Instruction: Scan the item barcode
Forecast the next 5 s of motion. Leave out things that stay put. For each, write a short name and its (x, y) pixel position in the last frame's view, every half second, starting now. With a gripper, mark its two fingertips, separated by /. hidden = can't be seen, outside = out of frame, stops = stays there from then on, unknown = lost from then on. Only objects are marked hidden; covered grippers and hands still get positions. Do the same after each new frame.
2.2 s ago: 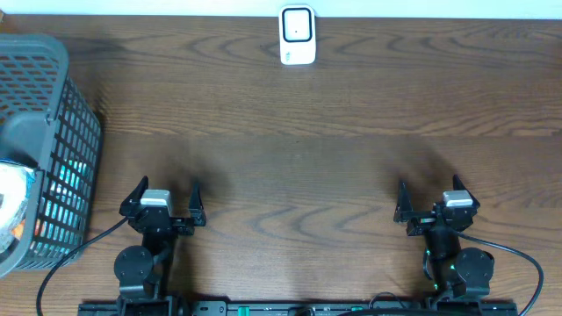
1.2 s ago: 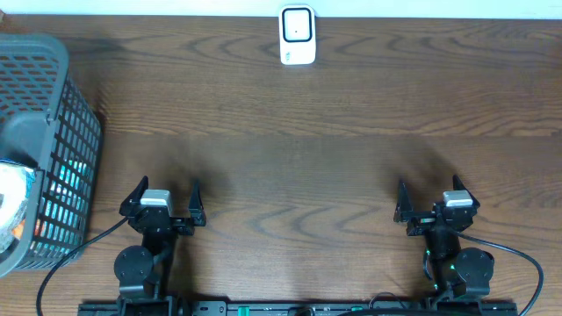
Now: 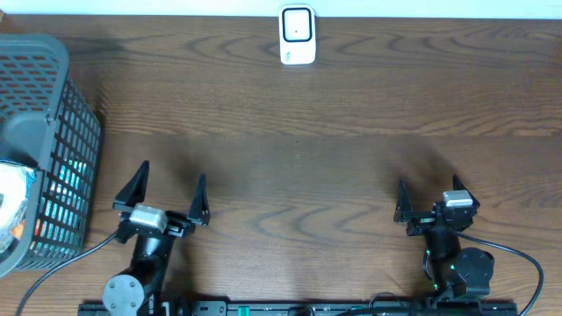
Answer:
white snack bag: (7, 200) (7, 200) (7, 200) hidden (7, 200) (7, 200) (7, 200) (7, 200) (7, 191) (6, 167) (2, 105)
orange tissue pack: (28, 228) (28, 228) (28, 228) hidden (28, 228) hidden hidden hidden hidden (34, 212) (34, 212)
left gripper: (147, 161)/(204, 174) (146, 116)/(206, 137) (106, 60)/(167, 81) (53, 22)/(112, 44) outside (6, 134)/(27, 136) (14, 164)/(36, 160) (16, 172)/(34, 168) (12, 166)/(26, 163) (4, 154)/(16, 151) outside

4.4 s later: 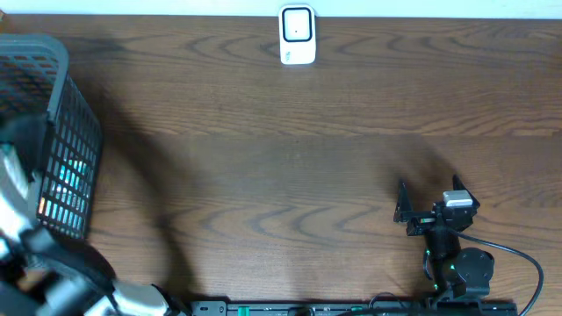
white snack bag: (7, 180) (3, 118) (102, 115) (228, 126) (353, 138) (358, 144) stops
left gripper: (4, 154)/(16, 151) outside outside outside (344, 110)/(350, 126) (263, 22)/(268, 57) (4, 79)/(25, 91) (13, 136)/(40, 140) (31, 145)/(54, 158) (48, 154)/(69, 176) (57, 158)/(75, 177)

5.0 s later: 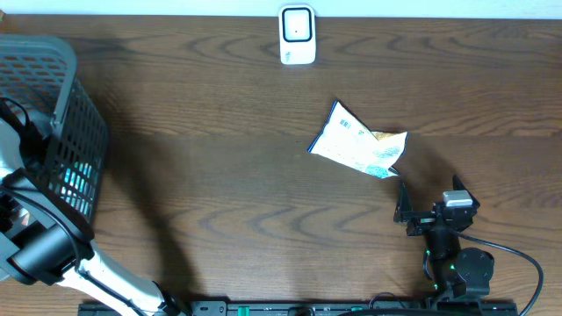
white snack bag: (358, 144) (358, 144) (358, 144) (358, 144) (358, 144) (358, 144) (358, 144) (362, 142) (377, 136) stops
teal and white tissue pack: (75, 176) (72, 178) (70, 176) (85, 142) (125, 70) (181, 52) (261, 115) (328, 160) (340, 135) stops
left gripper: (57, 158)/(75, 177) (57, 163)/(71, 183) (58, 163)/(69, 183) (75, 130)/(84, 152) (113, 61)/(122, 85) (171, 44)/(176, 69) (258, 105)/(255, 128) (332, 148)/(322, 170) (342, 123)/(340, 148) (310, 106)/(325, 136) (190, 56)/(204, 89)

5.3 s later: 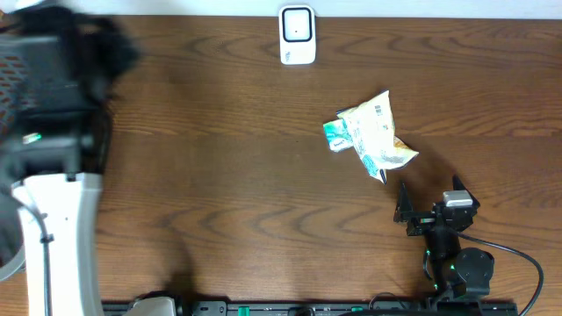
orange tissue pack: hidden (37, 214) hidden hidden hidden hidden (227, 74) (284, 131) (311, 152) stops
left gripper: (119, 26)/(132, 61) (15, 108)/(35, 120) (26, 168)/(48, 180) (26, 202)/(48, 215) outside outside (223, 58)/(225, 90) (285, 116)/(285, 140) (316, 114)/(316, 145) (189, 44)/(194, 74) (31, 100)/(41, 117)

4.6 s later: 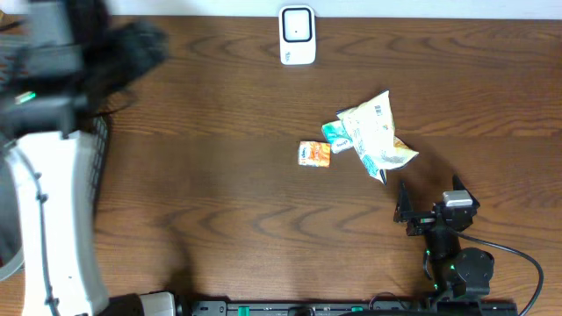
light teal wipes packet: hidden (65, 218) hidden hidden (58, 195) (83, 107) (207, 74) (289, 103) (303, 124) stops
left gripper: (156, 28)/(162, 57) (0, 118)/(11, 132) (40, 176)/(63, 189) (46, 197)/(63, 206) (46, 180)/(57, 190) (77, 100)/(88, 113) (204, 71)/(210, 86) (289, 95)/(289, 111) (311, 101)/(307, 133) (218, 31)/(212, 70) (0, 75)/(11, 88)

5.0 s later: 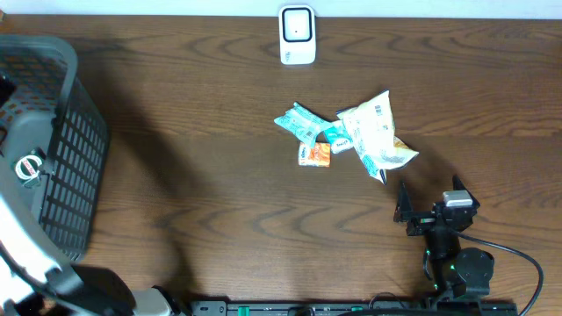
dark green box with white ring: (29, 168) (29, 168) (29, 168) (29, 168) (29, 168) hidden hidden (222, 58) (263, 113) (262, 131) (262, 131)
left gripper: (0, 75)/(11, 88) (7, 106)/(24, 119) (15, 138)/(37, 150) (19, 155)/(41, 169) (19, 158)/(40, 174) outside outside (218, 44)/(226, 72) (271, 91)/(270, 118) (249, 83)/(251, 113) (204, 65)/(213, 102)

